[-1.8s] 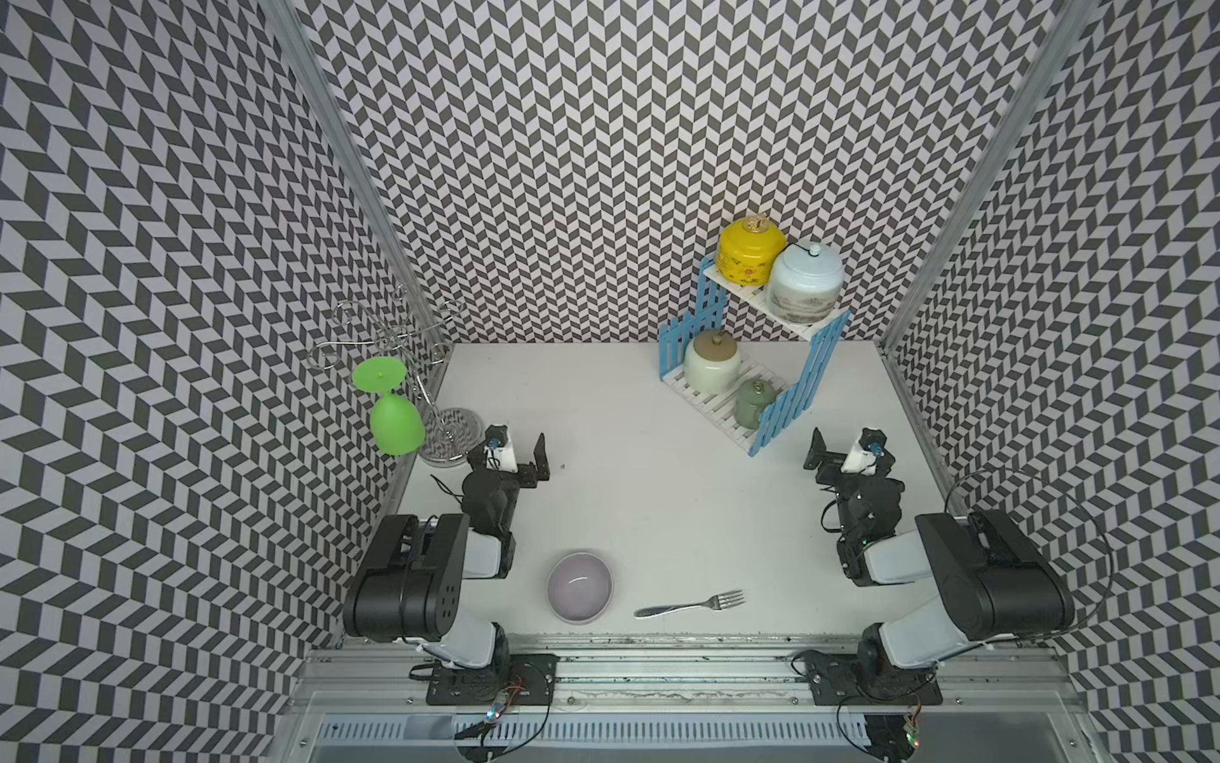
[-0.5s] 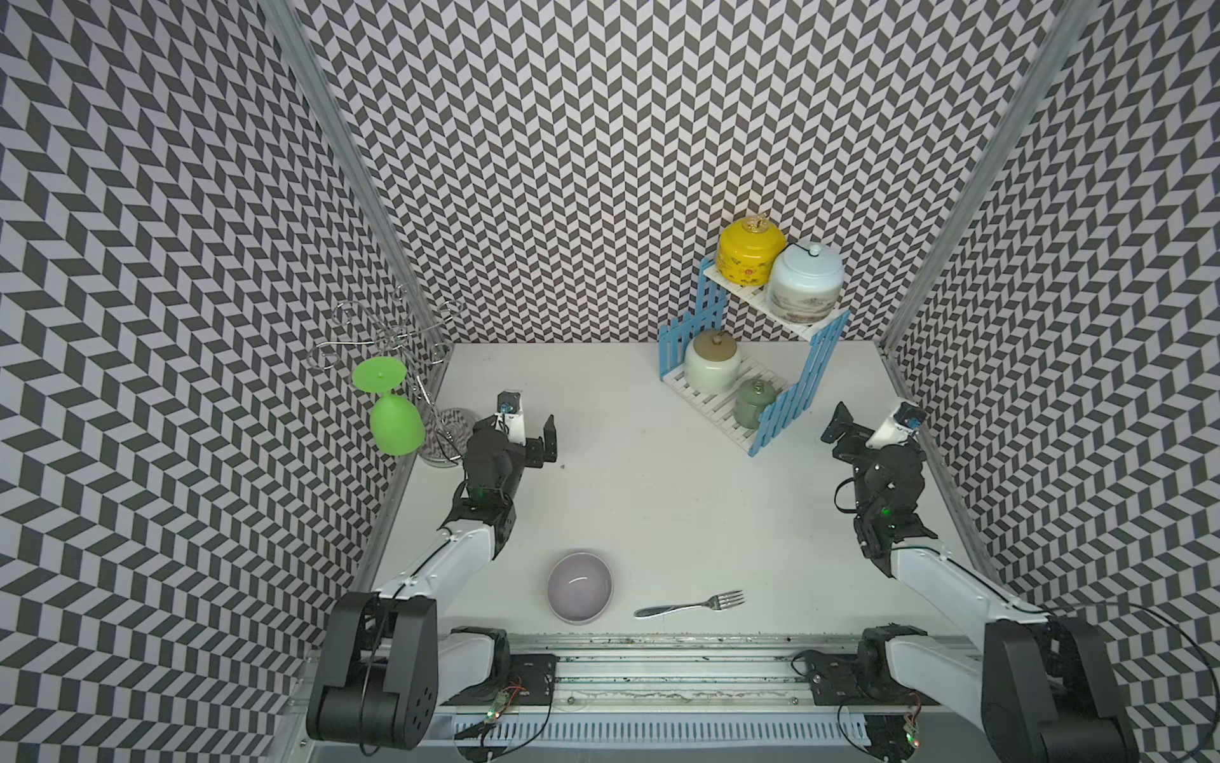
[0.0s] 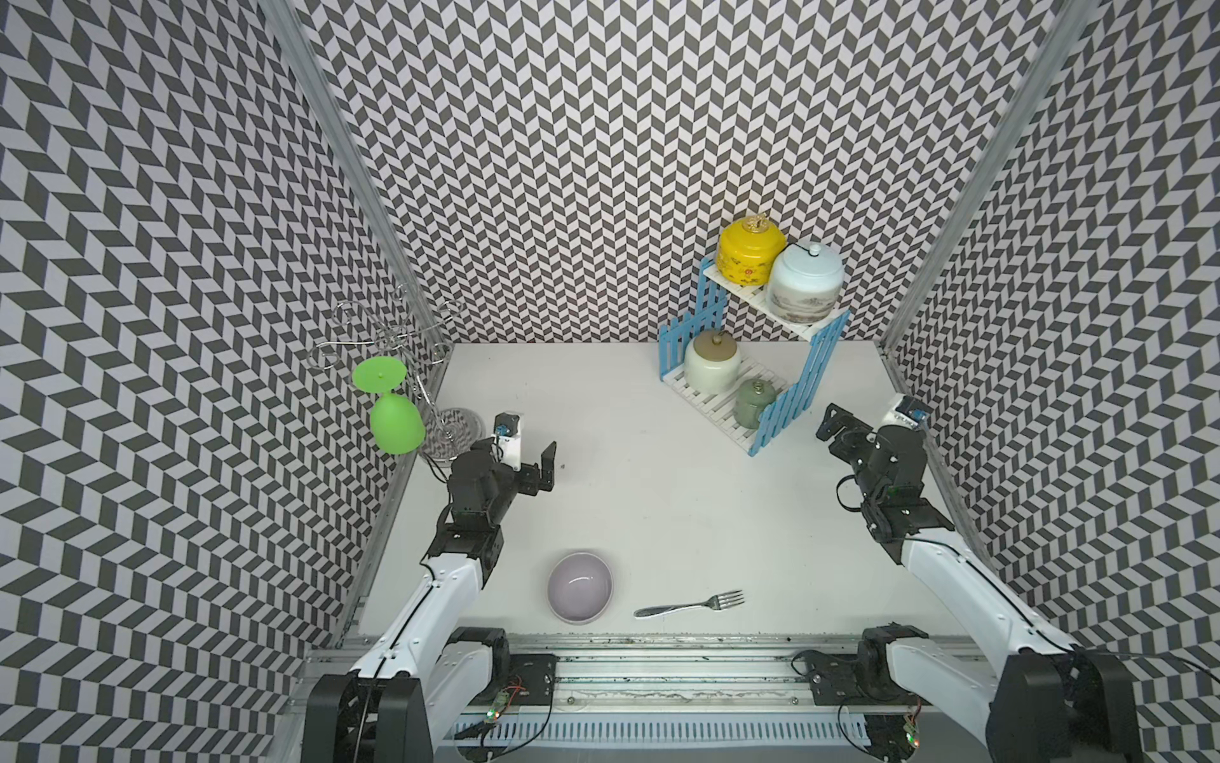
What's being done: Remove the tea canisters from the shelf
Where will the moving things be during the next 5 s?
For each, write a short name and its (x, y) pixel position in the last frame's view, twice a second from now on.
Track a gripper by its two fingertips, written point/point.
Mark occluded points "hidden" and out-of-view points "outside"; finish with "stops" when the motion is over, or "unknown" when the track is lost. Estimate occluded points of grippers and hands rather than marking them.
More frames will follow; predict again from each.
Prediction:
blue and white shelf: (751, 357) (751, 357) (751, 357) (751, 357) (752, 358) (747, 361) (729, 370) (706, 379) (693, 384) stops
yellow tea canister: (751, 252) (751, 252) (751, 252) (751, 252) (751, 252) (741, 257) (711, 268) (675, 281) (655, 289) (650, 292) (649, 298)
pale blue tea canister: (806, 280) (806, 280) (806, 280) (806, 280) (808, 280) (804, 282) (782, 286) (750, 291) (734, 294) stops
cream canister with brown lid: (713, 362) (713, 362) (713, 362) (713, 362) (713, 364) (709, 371) (690, 384) (667, 398) (657, 407) (654, 410) (653, 418)
small green tea canister: (755, 402) (755, 402) (755, 402) (755, 402) (756, 402) (760, 405) (751, 410) (733, 415) (723, 418) stops
robot's right gripper: (830, 405)/(871, 429) (777, 386)/(819, 407) (764, 387)/(805, 410) (763, 395)/(799, 418) (767, 400)/(784, 410) (786, 407)/(793, 410) (780, 409)/(786, 411) (761, 410)/(768, 410) (754, 410)/(761, 410) stops

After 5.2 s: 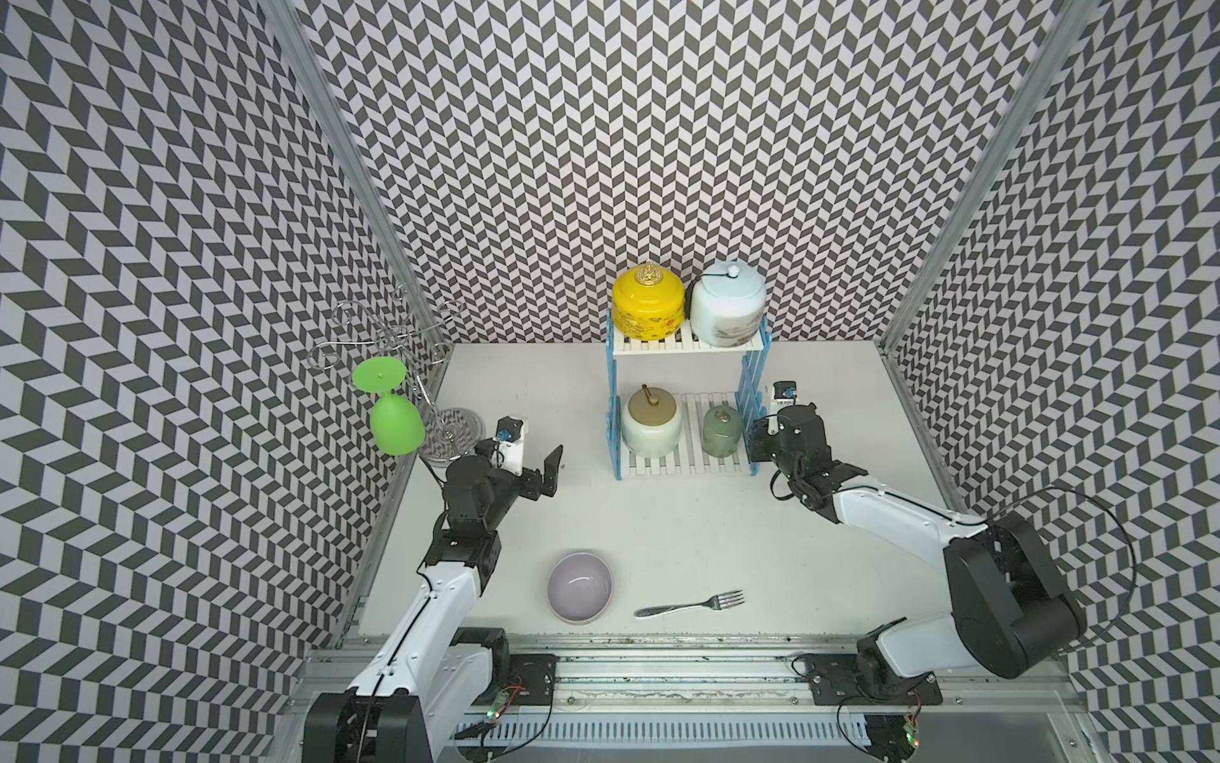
robot's left gripper: (515, 434)/(562, 448) (517, 434)/(564, 449) (533, 438)/(576, 460) (548, 444)/(587, 471) (550, 424)/(592, 456) (533, 429)/(578, 458) stops
robot's right gripper: (753, 422)/(759, 421) (743, 422)/(763, 423) (748, 404)/(775, 402) (758, 358)/(806, 348) (754, 297)/(810, 281) (721, 266)/(773, 252) (707, 263)/(753, 250) (708, 269)/(743, 260) (718, 263)/(738, 258) stops

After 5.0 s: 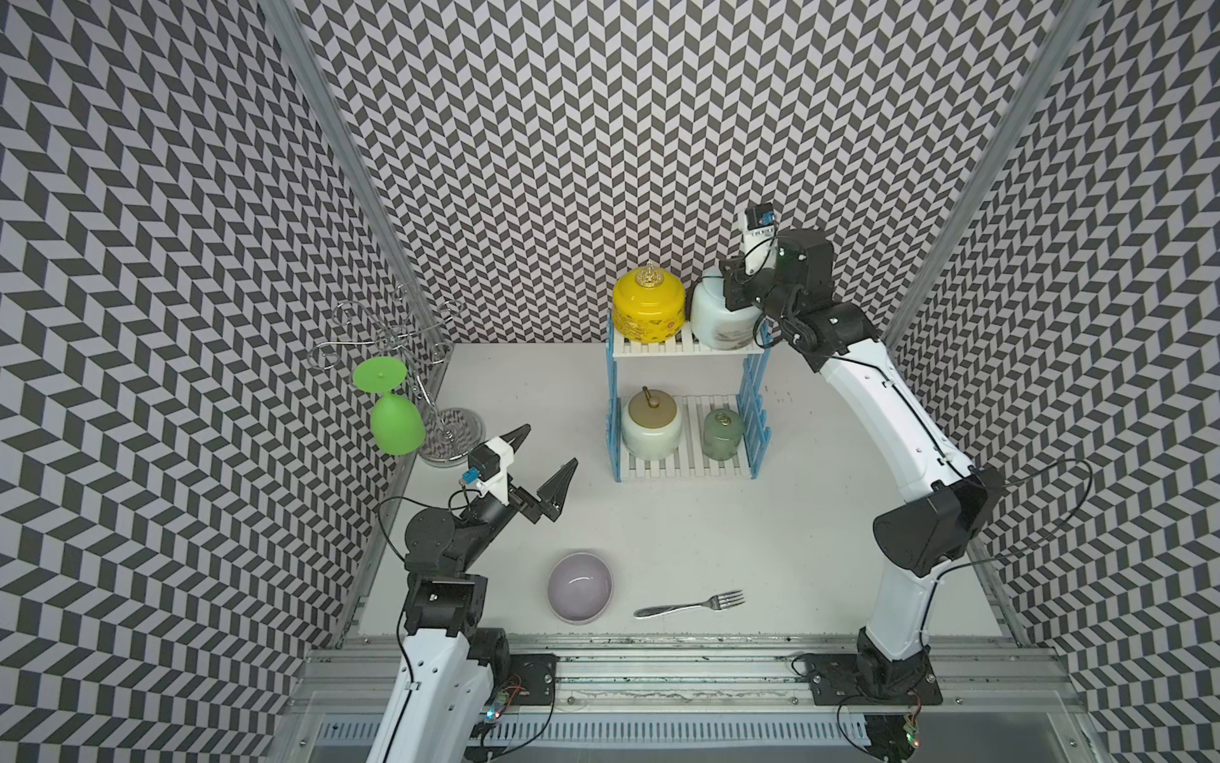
pale blue tea canister: (728, 307) (730, 315) (747, 332) (791, 398) (818, 462) (829, 502) (825, 523) (822, 533) stops
robot's right gripper: (723, 261)/(732, 259) (725, 267)/(733, 264) (748, 279)/(757, 277) (798, 345)/(808, 343) (832, 418)/(842, 418) (848, 460)/(857, 462) (844, 484)/(853, 487) (837, 493)/(846, 495) (834, 495)/(843, 497) (829, 480)/(848, 486) (830, 455)/(872, 468)

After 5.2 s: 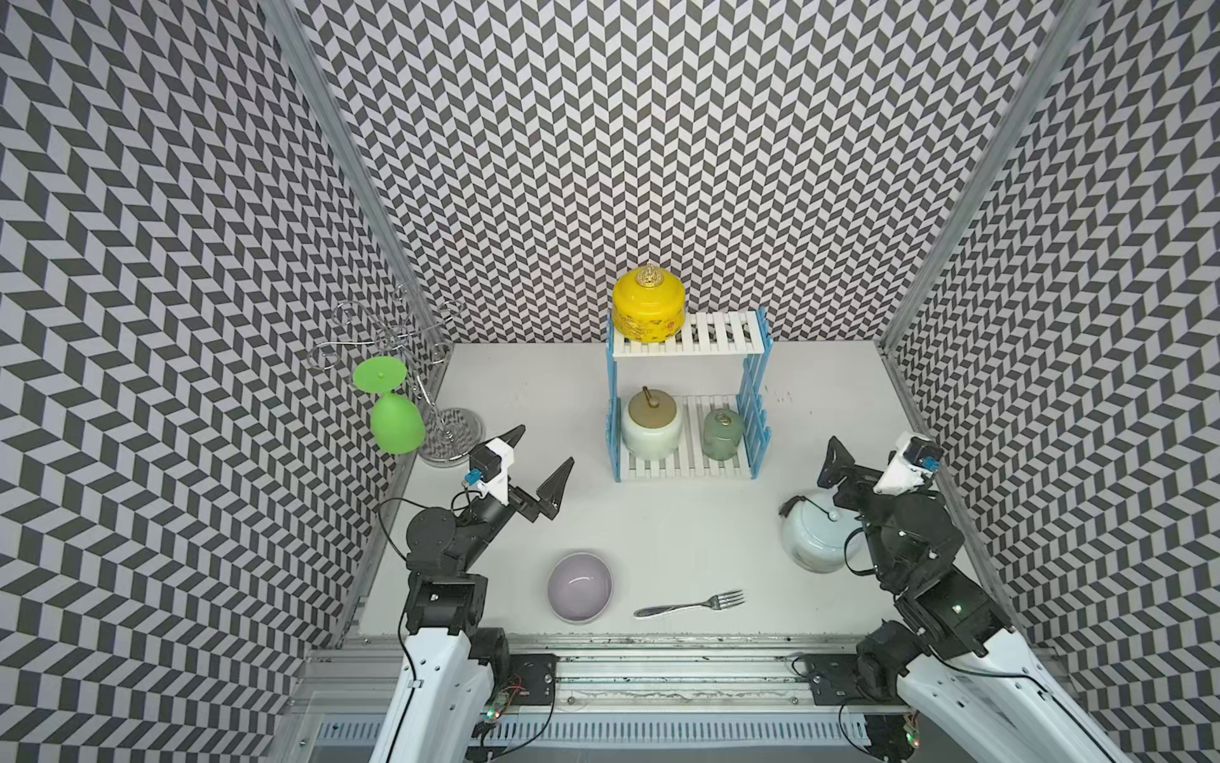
robot's left gripper: (524, 427)/(571, 458) (527, 425)/(573, 454) (530, 398)/(576, 425) (548, 337)/(595, 366) (592, 284)/(640, 315) (630, 248)/(677, 274) (643, 256)/(683, 277) (643, 255)/(676, 271) (646, 262)/(670, 274) (655, 264)/(661, 266) (672, 269)/(678, 273)
robot's right gripper: (832, 439)/(888, 453) (820, 443)/(882, 443) (819, 460)/(879, 456) stops

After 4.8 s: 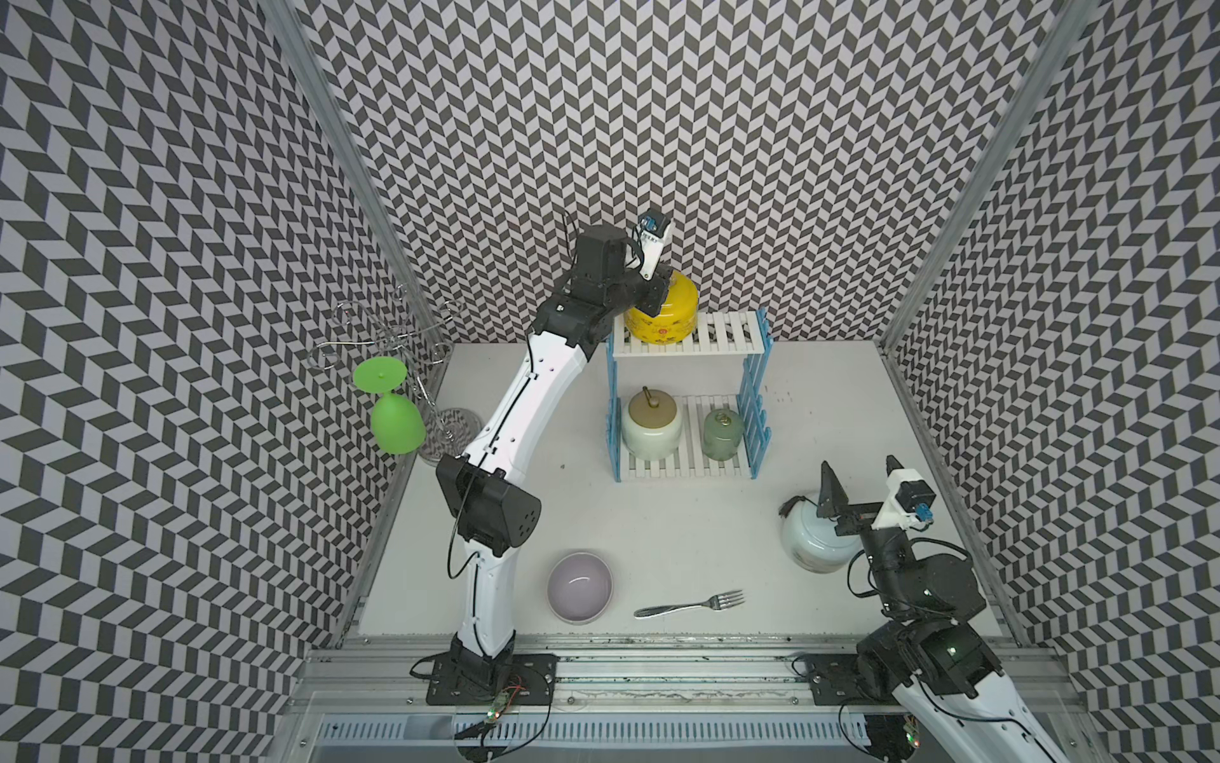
yellow tea canister: (661, 307) (675, 315) (665, 299) (678, 346) (700, 408) (707, 454) (713, 490) (718, 514) (722, 538) (729, 549) (732, 547)
robot's left gripper: (666, 266)/(672, 269) (678, 273)/(683, 277) (667, 256)/(672, 261) (670, 291)/(675, 297) (702, 370)/(706, 378) (718, 423)/(721, 431) (723, 467)/(725, 476) (733, 501)/(735, 509) (736, 519)/(737, 527) (740, 534)/(741, 542) (743, 524)/(745, 545)

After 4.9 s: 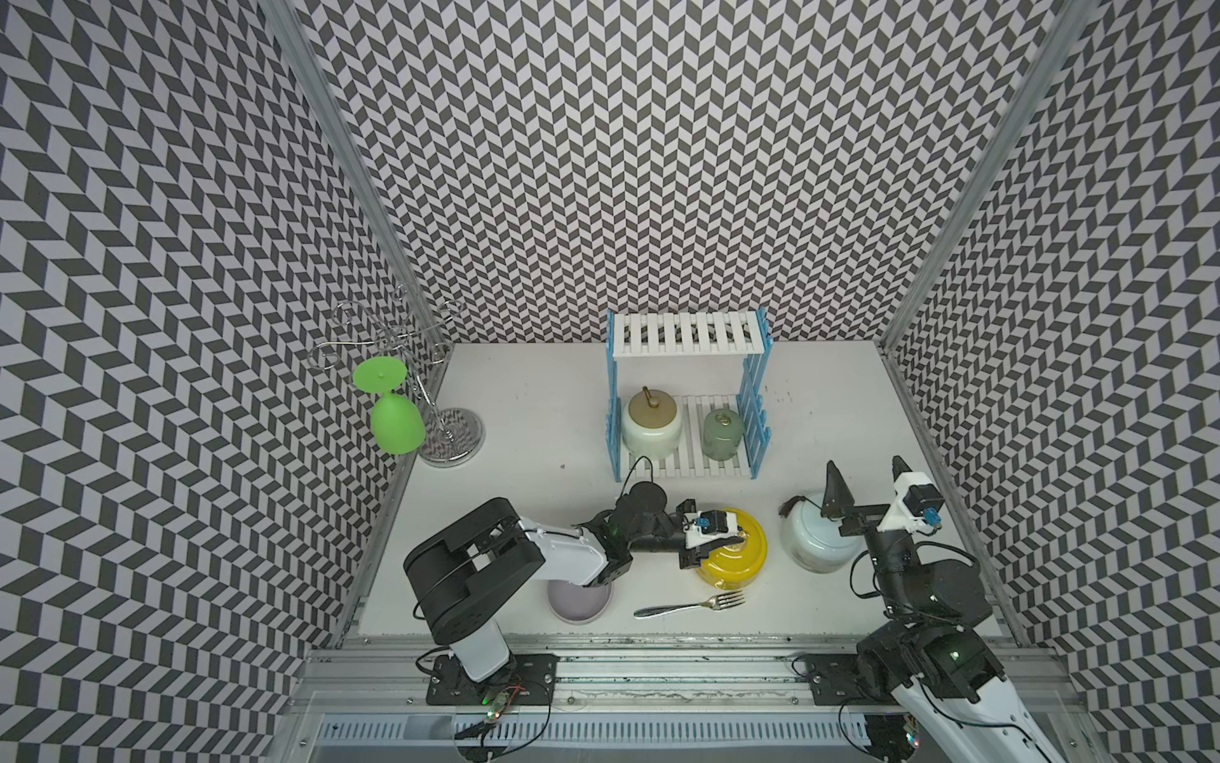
robot's left gripper: (742, 532)/(743, 541) (743, 506)/(748, 548) (719, 509)/(727, 558) (670, 472)/(687, 528) (621, 454)/(645, 507) (561, 424)/(601, 465) (516, 433)/(565, 454) (501, 435)/(552, 450) (493, 433)/(546, 448) stops
robot's right gripper: (830, 462)/(891, 458) (830, 462)/(891, 457) (828, 461)/(889, 457) (827, 461)/(888, 457) (824, 461)/(884, 457) (817, 445)/(879, 437) (788, 424)/(844, 415) (731, 439)/(781, 429) (699, 432)/(747, 428) stops

